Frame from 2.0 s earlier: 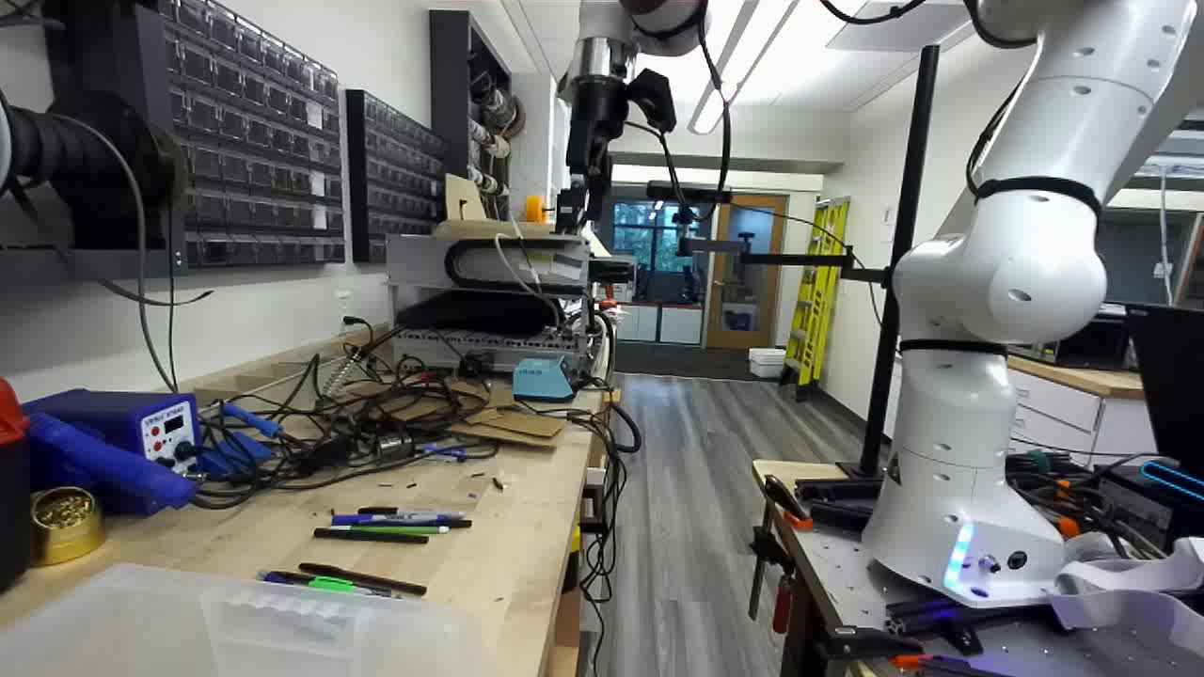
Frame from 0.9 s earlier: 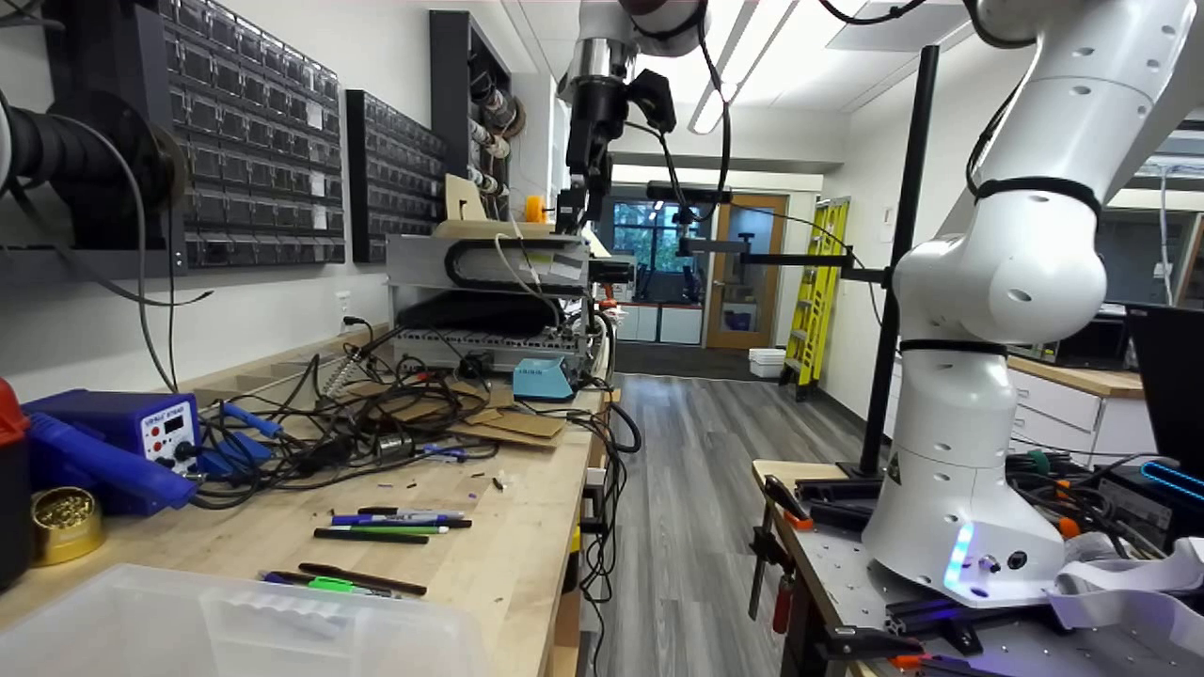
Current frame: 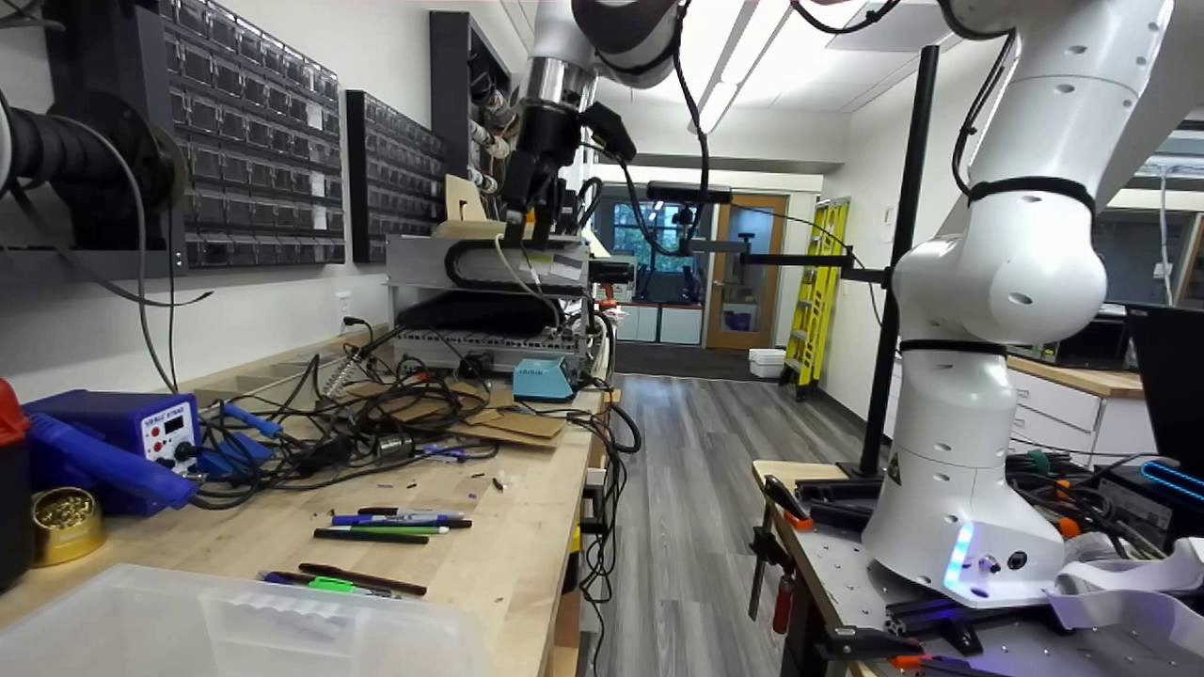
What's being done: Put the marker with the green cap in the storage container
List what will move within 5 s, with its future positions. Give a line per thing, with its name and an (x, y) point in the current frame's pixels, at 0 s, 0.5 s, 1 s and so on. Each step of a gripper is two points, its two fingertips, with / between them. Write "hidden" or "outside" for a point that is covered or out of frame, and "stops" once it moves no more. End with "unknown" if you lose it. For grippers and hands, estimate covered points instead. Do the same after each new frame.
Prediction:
gripper: (537, 249)/(514, 244) (503, 297)/(477, 302) (502, 304)/(477, 310) (501, 309)/(477, 317) (491, 352)/(465, 366) (472, 391)/(442, 413) (448, 438)/(412, 474) (447, 439)/(411, 474) (452, 465)/(417, 505) (448, 513)/(411, 566) (428, 545)/(386, 605)

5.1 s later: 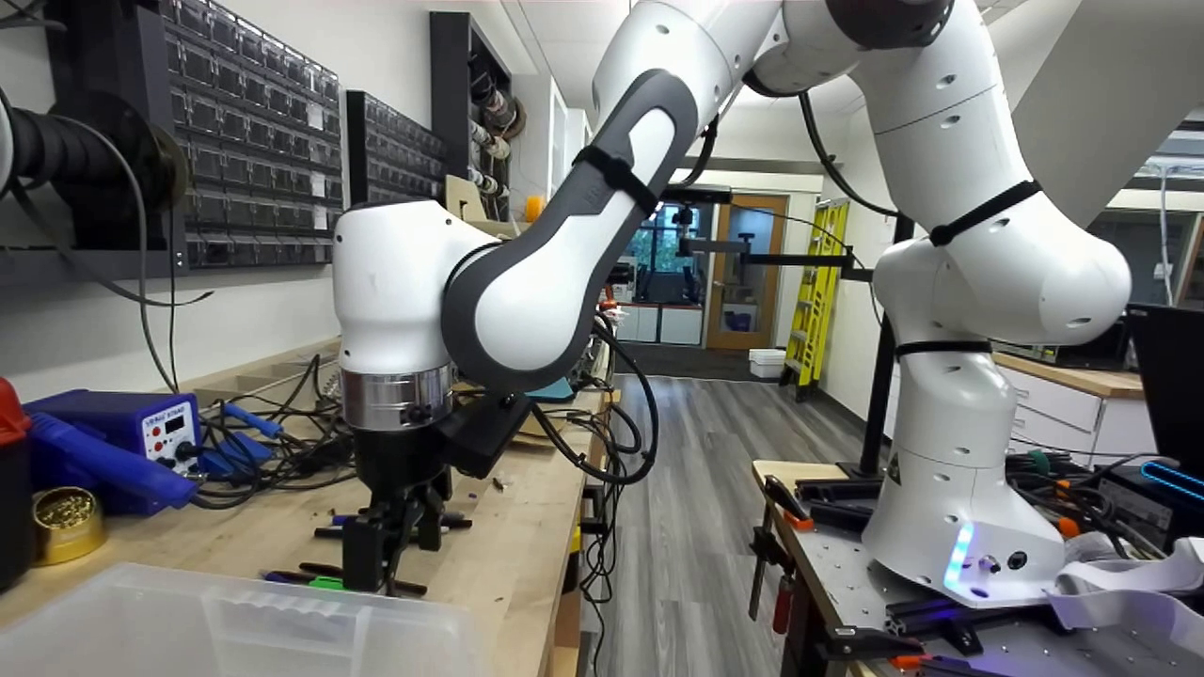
marker with green cap: (361, 590) (361, 590) (361, 590) (357, 592) (346, 562) (311, 505) (257, 464) (205, 471) hidden hidden hidden
gripper: (427, 548)/(384, 608) (424, 566)/(380, 628) (414, 588)/(383, 627) (396, 606)/(389, 614) (385, 583)/(377, 591) (356, 517)/(347, 523) (305, 487)/(293, 492) (254, 493)/(238, 498) (265, 557)/(249, 566) outside outside

